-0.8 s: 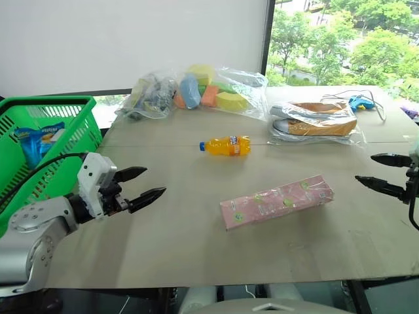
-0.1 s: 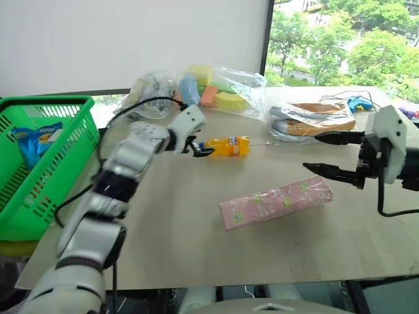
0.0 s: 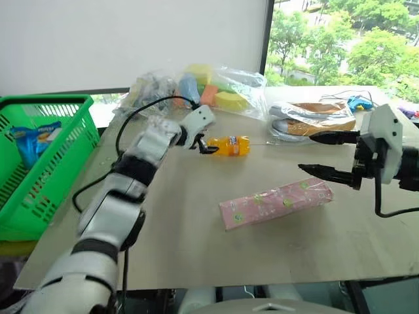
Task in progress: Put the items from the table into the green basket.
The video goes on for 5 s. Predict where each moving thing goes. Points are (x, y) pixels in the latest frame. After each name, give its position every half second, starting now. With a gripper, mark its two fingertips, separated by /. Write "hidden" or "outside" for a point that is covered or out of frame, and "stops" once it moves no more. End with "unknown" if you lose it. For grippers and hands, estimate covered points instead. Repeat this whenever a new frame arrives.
orange soda bottle: (227, 146) (217, 142) (216, 141) (215, 141) (210, 147) (207, 165) (211, 172) (215, 178) (218, 174) (187, 129) (69, 83)
long pink package: (276, 202) (268, 203) (268, 203) (268, 203) (261, 201) (254, 201) (255, 200) (255, 199) (257, 199) (261, 200) (277, 205)
green plastic basket: (36, 161) (24, 174) (22, 175) (21, 175) (14, 182) (4, 192) (5, 192) (6, 192) (9, 189) (12, 183) (35, 158)
left gripper: (219, 148)/(206, 135) (214, 145)/(209, 135) (215, 139)/(207, 128) (216, 133)/(204, 120) (216, 151)/(205, 136) (210, 171)/(202, 154) (212, 182)/(203, 164) (214, 193)/(204, 173) (217, 188)/(207, 170) (195, 143)/(179, 133) (85, 98)/(65, 96)
right gripper: (298, 166)/(309, 137) (290, 167)/(304, 139) (289, 164)/(303, 137) (287, 162)/(302, 135) (288, 166)/(304, 140) (290, 170)/(308, 144) (293, 177)/(309, 150) (296, 184)/(310, 156) (300, 180)/(314, 152) (272, 163)/(285, 136) (214, 139)/(227, 110)

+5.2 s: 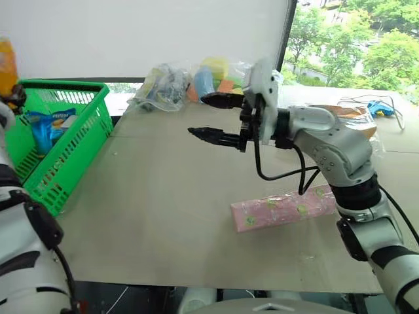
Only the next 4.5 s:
orange soda bottle: (5, 72) (50, 150) (34, 174) (19, 191) (7, 206) (3, 211) hidden hidden hidden hidden
long pink package: (287, 207) (284, 205) (278, 203) (273, 203) (269, 204) (207, 159) (96, 102) (2, 95) (2, 128) (16, 145)
green plastic basket: (50, 143) (46, 145) (37, 160) (23, 171) (14, 180) (16, 173) (22, 157) (16, 149) (24, 152) (41, 142)
left gripper: (22, 87)/(2, 87) (78, 90)/(43, 94) (232, 186)/(219, 167) (258, 214)/(245, 190) (256, 221)/(248, 198) (204, 179)/(192, 164) (140, 129)/(124, 120) outside outside outside
right gripper: (188, 130)/(200, 99) (191, 133)/(203, 103) (280, 181)/(290, 156) (303, 207)/(315, 180) (310, 212)/(323, 185) (274, 184)/(286, 155) (211, 143)/(221, 113) (173, 126)/(183, 92) (170, 130)/(179, 96) (170, 134)/(179, 99)

